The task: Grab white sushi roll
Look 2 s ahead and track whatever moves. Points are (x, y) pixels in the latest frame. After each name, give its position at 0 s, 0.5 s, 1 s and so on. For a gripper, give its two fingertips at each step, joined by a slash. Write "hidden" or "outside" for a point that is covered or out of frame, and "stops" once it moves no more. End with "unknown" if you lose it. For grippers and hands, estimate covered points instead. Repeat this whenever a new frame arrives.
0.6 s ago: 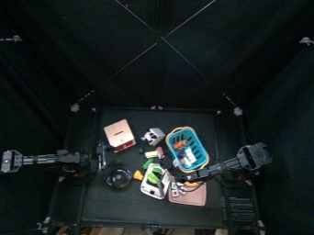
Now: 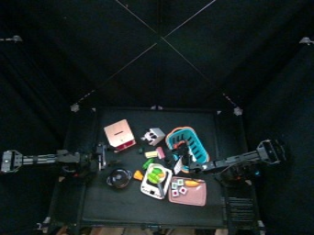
robot's right gripper: (162, 160)/(169, 152) (177, 148)/(185, 144) (182, 152)/(191, 147) (185, 154)/(194, 150) (185, 156)/(194, 151)

